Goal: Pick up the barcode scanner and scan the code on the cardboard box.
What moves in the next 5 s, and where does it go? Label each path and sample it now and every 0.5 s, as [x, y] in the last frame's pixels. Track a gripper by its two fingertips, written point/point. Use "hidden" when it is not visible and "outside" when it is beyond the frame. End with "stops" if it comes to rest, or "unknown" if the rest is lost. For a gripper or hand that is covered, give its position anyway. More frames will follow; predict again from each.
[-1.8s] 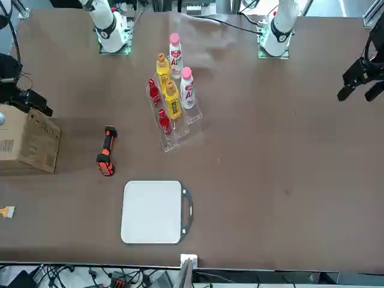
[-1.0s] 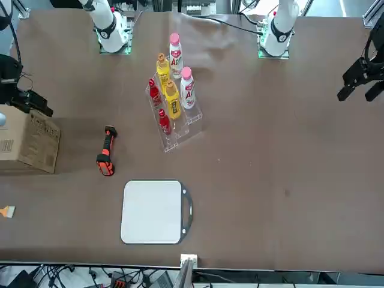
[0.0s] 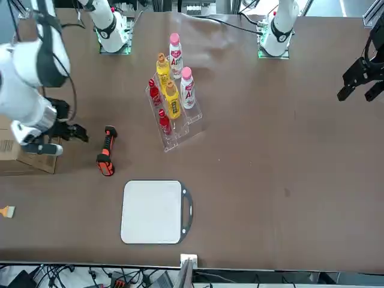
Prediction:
orange and black barcode scanner: [107, 152] [107, 152] [107, 152] [107, 152] [107, 153] [107, 153] [102, 153] [92, 152] [59, 136] [17, 110] [1, 102]
left gripper: [87, 140]/[67, 139] [98, 141]/[79, 139] [109, 141]/[91, 139] [117, 141]/[101, 140] [115, 142]/[102, 141] [114, 143]/[104, 142] [108, 143]/[99, 142] [98, 142]/[89, 140] [67, 125]/[56, 123] [26, 99]/[14, 97] [8, 91]/[0, 89]

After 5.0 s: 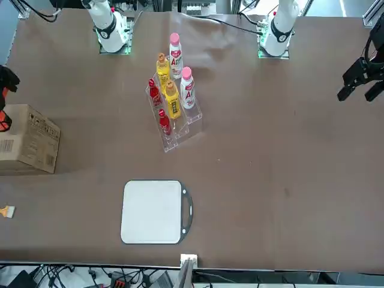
orange and black barcode scanner: [1, 102] [1, 102] [1, 102] [0, 109] [0, 117] [0, 119] [6, 122] [50, 140] [76, 148] [84, 148] [90, 148]
left gripper: [8, 91]/[0, 89] [5, 97]/[0, 95] [3, 103]/[0, 101] [1, 106]/[0, 104] [2, 107]/[0, 105] [4, 107]/[0, 106] [13, 109]/[1, 107] [57, 129]/[46, 127] [82, 138]/[72, 137] [90, 138]/[80, 137] [96, 139]/[85, 137]

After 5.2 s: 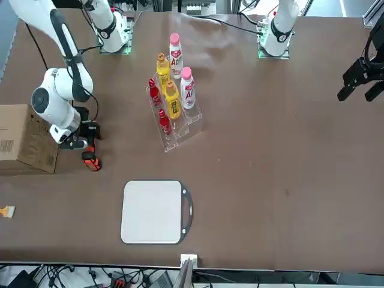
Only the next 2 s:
left gripper: [98, 139]/[86, 137] [100, 138]/[83, 137] [82, 127]/[62, 126] [63, 116]/[41, 115] [45, 104]/[20, 104]

